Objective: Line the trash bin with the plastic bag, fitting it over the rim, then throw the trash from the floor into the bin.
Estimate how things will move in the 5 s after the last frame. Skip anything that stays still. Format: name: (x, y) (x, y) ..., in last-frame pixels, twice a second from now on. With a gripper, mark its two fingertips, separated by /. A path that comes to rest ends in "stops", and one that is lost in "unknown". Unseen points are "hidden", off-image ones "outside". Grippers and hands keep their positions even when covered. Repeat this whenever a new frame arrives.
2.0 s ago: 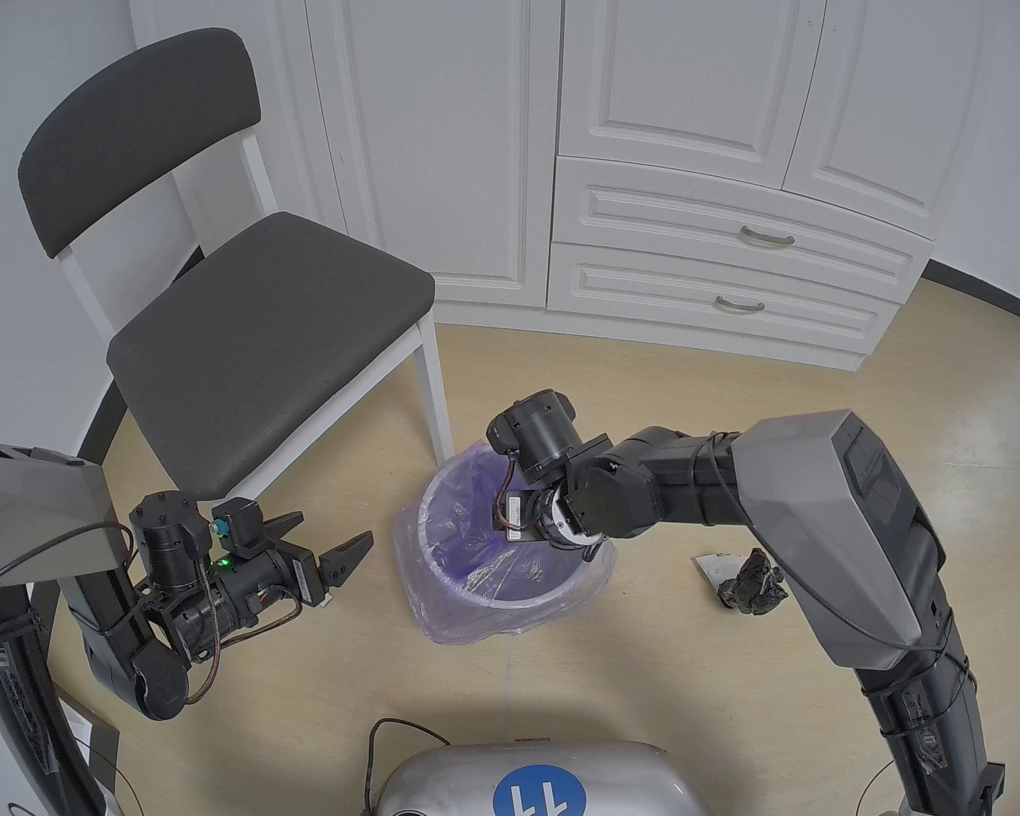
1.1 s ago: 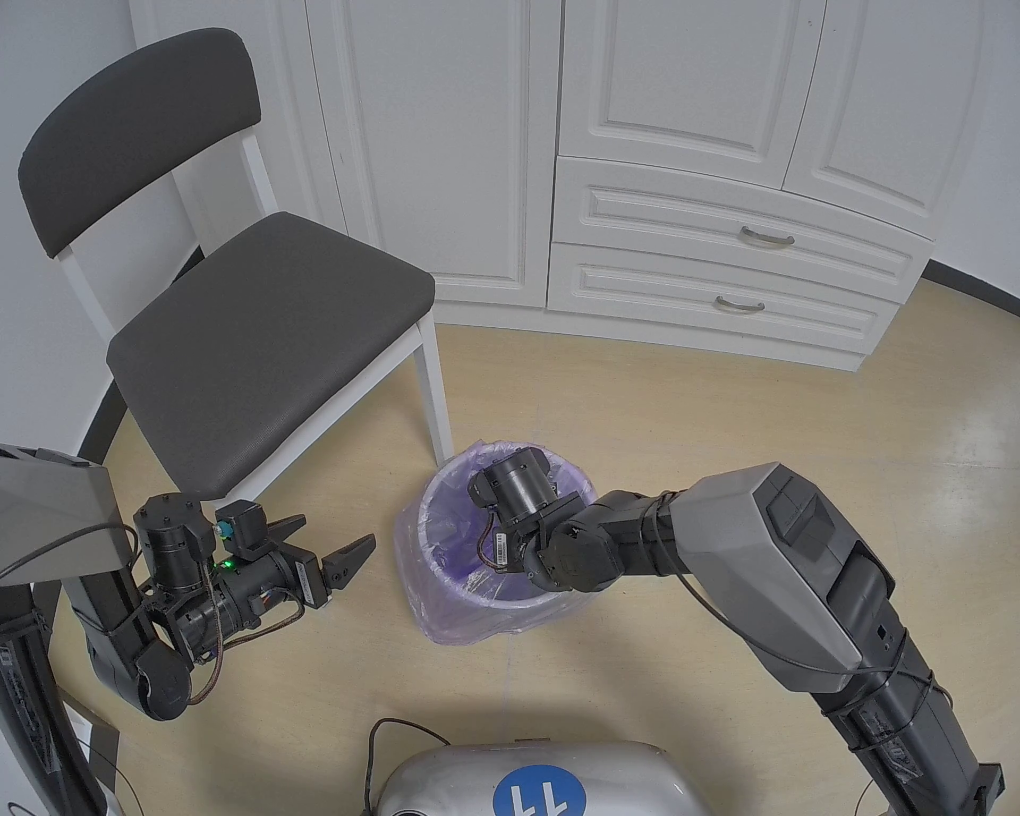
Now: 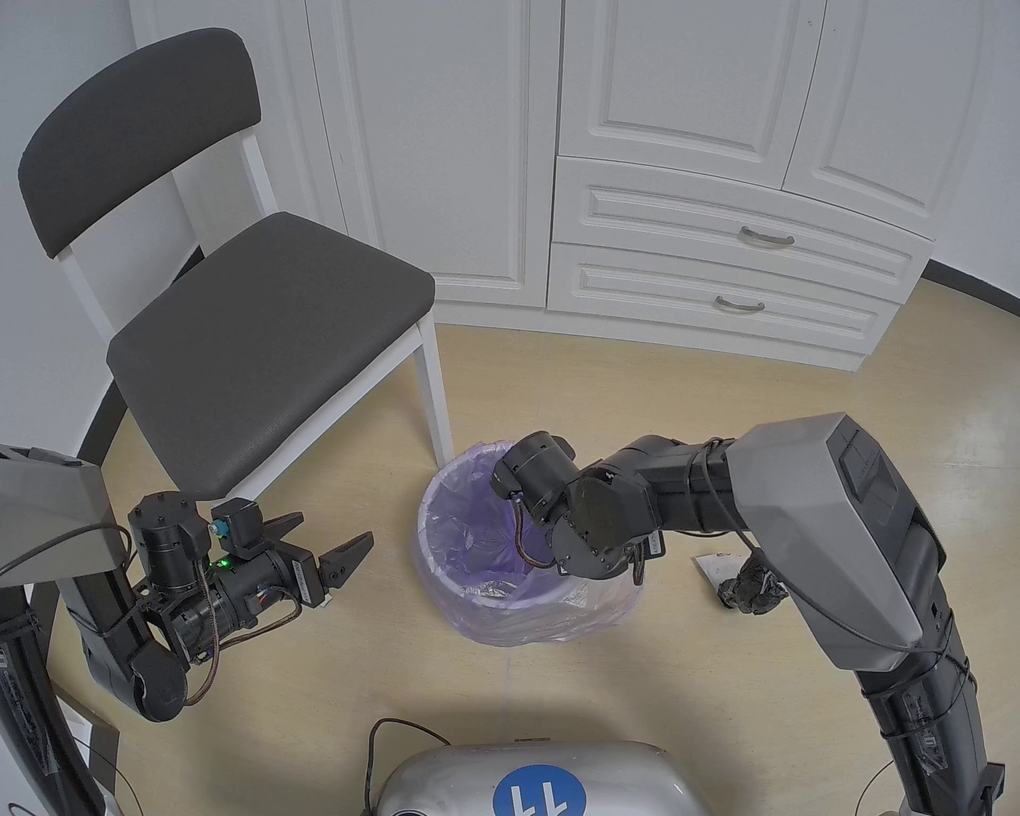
round trash bin: (507, 542) (507, 542) (507, 542) (506, 541) (504, 539) (504, 539) (504, 539) (504, 539) (510, 540) (524, 547) (529, 555)
robot's left gripper: (301, 518)/(369, 536) (305, 521)/(373, 540) (309, 527)/(377, 546) (310, 528)/(377, 547) (307, 526)/(374, 545) (308, 528)/(375, 547) (315, 530)/(382, 546) (331, 492)/(397, 495) (360, 470)/(422, 467) (383, 494)/(444, 487) (382, 509)/(443, 503)
robot's right gripper: (617, 543)/(621, 542) (617, 566)/(620, 565) (626, 567)/(630, 567) (607, 572)/(636, 571) (621, 556)/(692, 554) (603, 550)/(672, 553) (624, 560)/(690, 564) (645, 547)/(715, 555) (661, 515)/(734, 522) (684, 494)/(757, 499) (703, 497)/(774, 499)

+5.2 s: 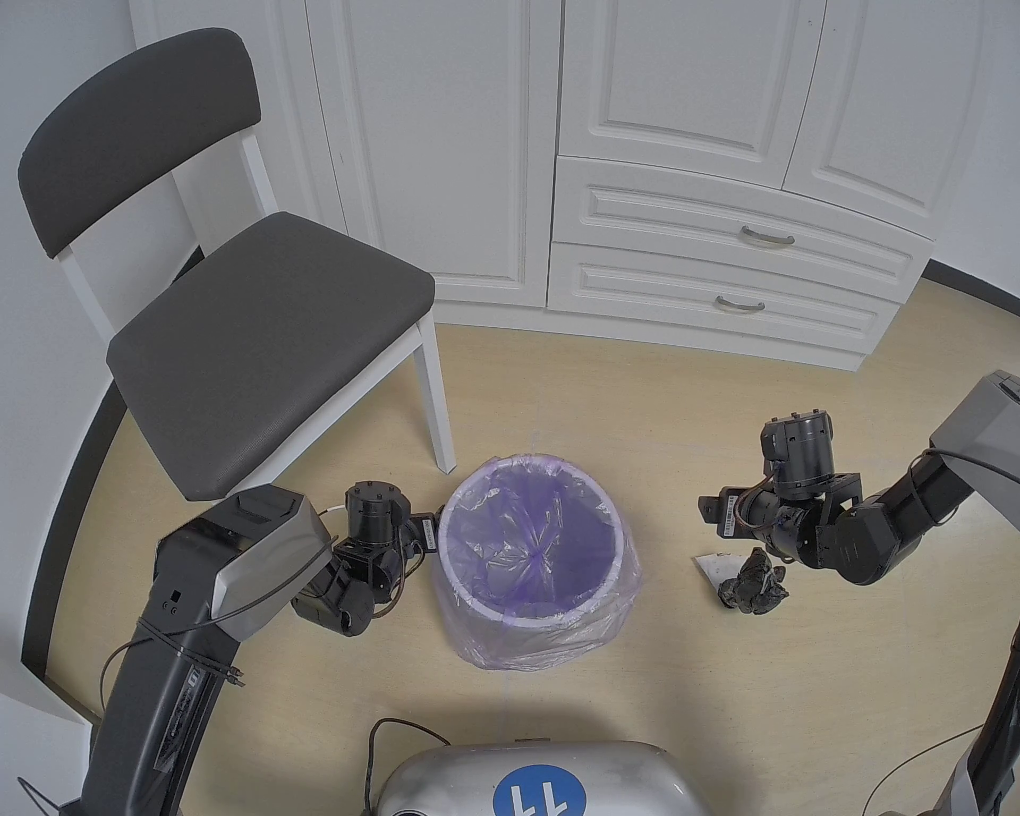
round trash bin: (531, 558) (534, 561) (539, 564) (544, 567) stops
purple plastic bag: (535, 563) (540, 566) (545, 568) (550, 570) stops
robot's left gripper: (379, 513)/(441, 508) (388, 526)/(449, 527) (410, 532)/(471, 538) (387, 551)/(448, 562) (355, 566)/(419, 581) (350, 569)/(426, 595) (325, 555)/(416, 588) (267, 519)/(365, 549) (235, 474)/(334, 496) (228, 468)/(327, 490) (235, 469)/(336, 494)
robot's right gripper: (705, 502)/(776, 503) (705, 505)/(776, 506) (705, 513)/(776, 511) (708, 520)/(778, 516) (720, 526)/(792, 516) (743, 490)/(817, 476) (817, 439)/(893, 418) (820, 503)/(887, 489) (769, 532)/(826, 536) (752, 568)/(806, 572) (740, 571)/(792, 577)

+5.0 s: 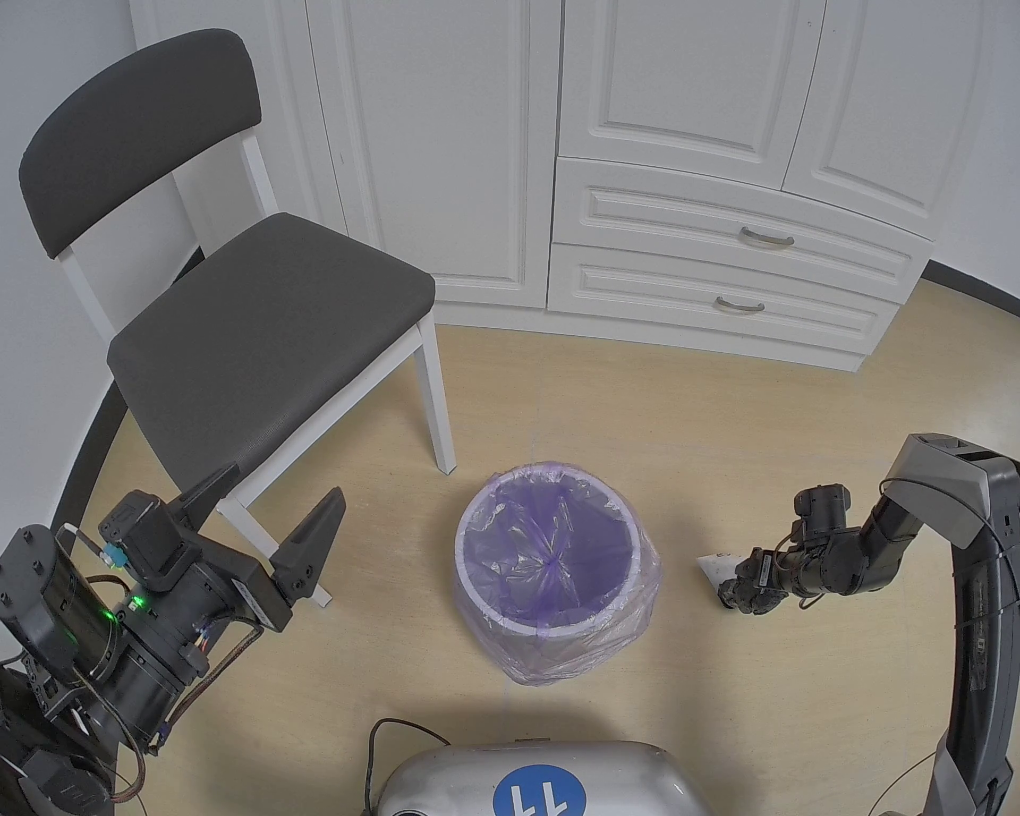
crumpled black and white trash: (744, 580) (744, 580) (744, 580) (742, 581) (747, 584) (766, 574) (800, 548) (727, 544) (622, 535) (551, 550) (560, 568)
robot's left gripper: (235, 469)/(336, 494) (237, 466)/(338, 491) (245, 477)/(345, 502) (258, 492)/(359, 519) (256, 491)/(356, 519) (235, 471)/(339, 505) (227, 465)/(332, 499) (227, 462)/(333, 496) (208, 429)/(317, 465) (174, 396)/(278, 419) (167, 394)/(267, 413)
robot's right gripper: (740, 571)/(792, 577) (725, 562)/(777, 574) (728, 564)/(780, 570) (730, 576)/(777, 581) (755, 583)/(758, 583) (774, 566)/(778, 566) (815, 540)/(818, 538) (759, 536)/(763, 533) (644, 526)/(650, 526) (564, 540)/(569, 542) (573, 557)/(577, 559)

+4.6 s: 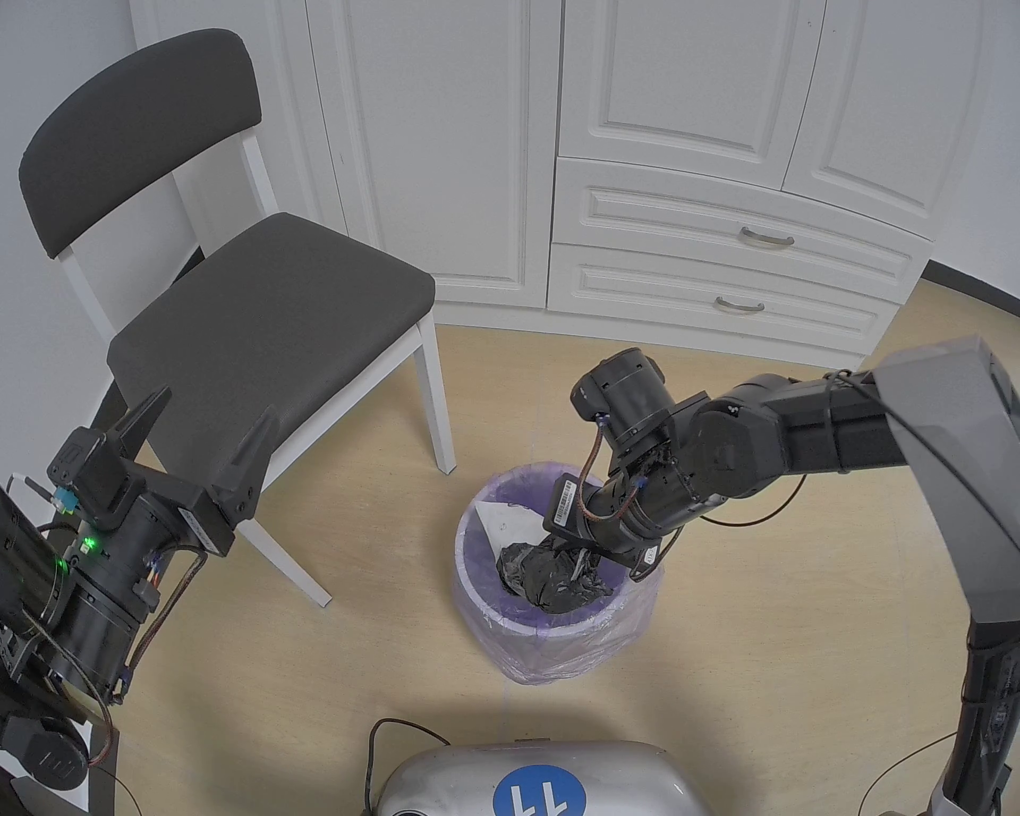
crumpled black and white trash: (542, 558) (564, 571) (561, 569) (567, 576) (569, 578) (565, 571) (561, 565) (561, 571) (556, 573) stops
robot's right gripper: (560, 549)/(565, 551) (578, 562)/(583, 564) (573, 561)/(578, 563) (607, 570)/(612, 569) (574, 571)/(579, 570) (569, 562)/(574, 562) (585, 566)/(590, 565) (554, 555)/(559, 555) (568, 569)/(572, 568) (552, 568)/(562, 567) (517, 550)/(594, 541)

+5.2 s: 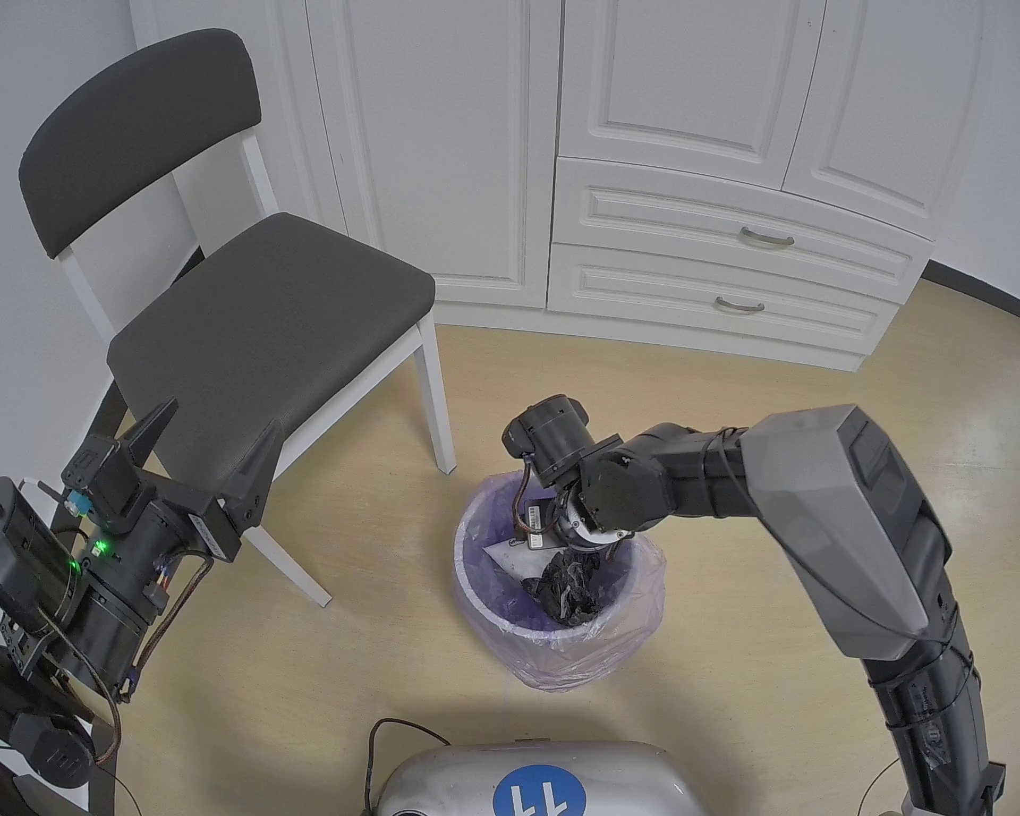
robot's left gripper: (174, 404)/(274, 425) (176, 414)/(275, 434) (146, 427)/(238, 436) (69, 445)/(151, 447) outside/(43, 453) outside outside outside/(38, 655) (22, 675)/(86, 696) (42, 684)/(113, 717) (42, 683)/(113, 717)
robot's right gripper: (531, 529)/(611, 520) (602, 525)/(688, 515) (737, 462)/(825, 451) (991, 399)/outside outside outside outside outside outside (967, 677)/outside (947, 698)/(1005, 652)

